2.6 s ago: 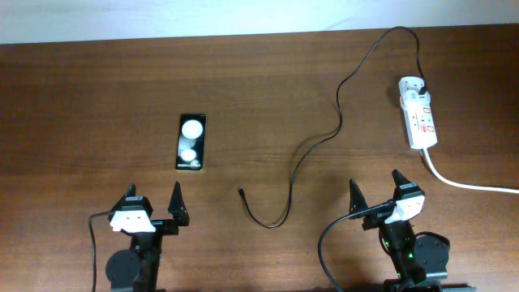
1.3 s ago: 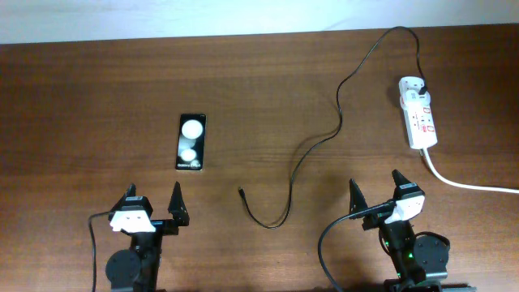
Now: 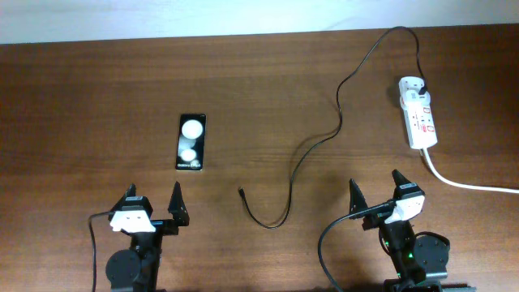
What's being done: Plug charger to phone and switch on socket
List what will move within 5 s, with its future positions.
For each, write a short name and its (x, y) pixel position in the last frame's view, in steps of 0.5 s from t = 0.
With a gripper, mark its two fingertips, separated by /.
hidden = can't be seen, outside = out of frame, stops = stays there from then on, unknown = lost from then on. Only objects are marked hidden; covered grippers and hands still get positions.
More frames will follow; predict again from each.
robot's left gripper: (135, 186)/(176, 183) (135, 186)/(176, 183) (135, 186)/(176, 183) (135, 186)/(176, 183) (135, 186)/(176, 183) (133, 178)/(180, 184) (134, 113)/(179, 117) (186, 131)/(186, 131) (176, 133)/(177, 133) (161, 139)/(196, 136) (163, 144)/(197, 141)

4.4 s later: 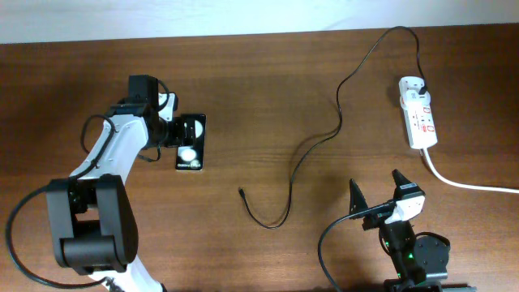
black smartphone: (191, 142) (191, 142) (191, 142) (191, 142) (191, 142) (191, 142) (191, 142) (191, 142) (193, 142) (195, 149) (201, 159)
robot's left gripper: (161, 139)/(196, 137) (163, 142)/(196, 139) (163, 144)/(197, 141) (163, 144)/(197, 141) (164, 144)/(197, 141) (172, 143)/(205, 141) (174, 142)/(207, 142) (180, 141)/(213, 142) (183, 142)/(208, 142) (187, 142)/(213, 145) (188, 168)/(215, 166)

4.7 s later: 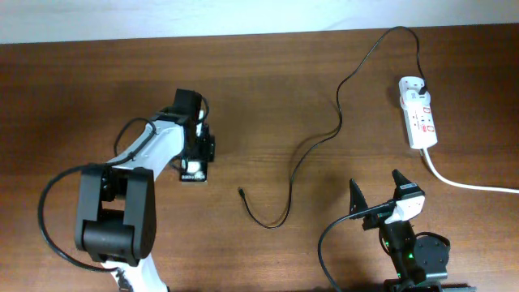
black smartphone: (195, 152) (205, 163) (209, 167) stops
robot's left gripper: (184, 153)/(210, 154) (196, 168)/(226, 166) (196, 169)/(231, 167) stops
robot's right gripper: (352, 180)/(393, 172) (352, 180)/(393, 172) (352, 180)/(393, 172) (352, 180)/(393, 172) (352, 180)/(393, 172) (352, 180)/(393, 172) (353, 179)/(394, 170) (373, 154)/(419, 151) (337, 140)/(353, 142) (328, 136)/(361, 136) (313, 160)/(348, 162)

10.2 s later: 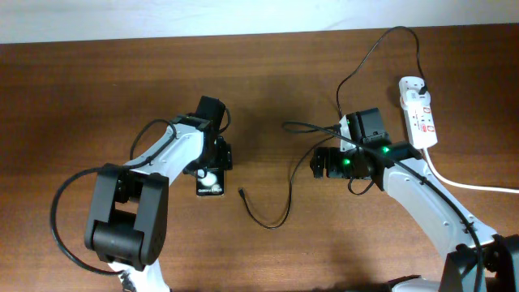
black smartphone: (210, 167) (207, 172) (223, 157) (228, 157) (234, 159) (229, 145) (227, 127) (226, 118) (227, 119) (213, 146) (209, 178)
robot's left gripper: (198, 168)/(225, 165) (195, 172)/(222, 169) (214, 159)/(236, 154) (219, 159)/(240, 154) (226, 161)/(247, 156) (232, 134)/(245, 133) (237, 106)/(236, 116) (238, 104)/(237, 117) (236, 110)/(236, 110) (220, 137)/(220, 137) (214, 168)/(214, 168)
robot's right gripper: (312, 164)/(346, 166) (299, 166)/(331, 168) (260, 176)/(281, 175) (233, 168)/(247, 169) (236, 167)/(239, 167) (239, 151)/(240, 151) (232, 135)/(232, 135) (238, 125)/(238, 125) (237, 129)/(238, 128) (253, 158)/(267, 161) (262, 169)/(283, 170)

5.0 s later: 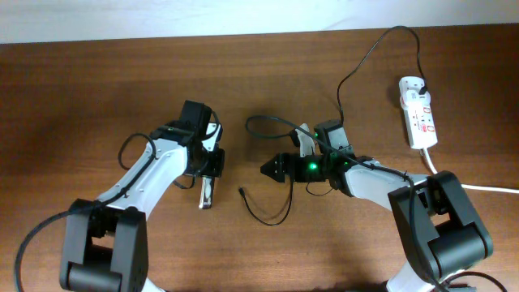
black smartphone: (209, 178) (209, 179) (209, 174) (211, 176) (209, 184) (207, 189) (204, 191) (204, 191) (207, 186) (207, 169) (207, 152)
robot's left gripper: (214, 168)/(214, 168) (213, 170)/(215, 171) (213, 168)/(214, 168) (214, 166)/(215, 166) (211, 175)/(214, 175) (209, 181)/(214, 181) (205, 181)/(217, 182) (206, 183)/(216, 183) (213, 180)/(213, 180) (221, 139)/(221, 138) (227, 136)/(228, 136)

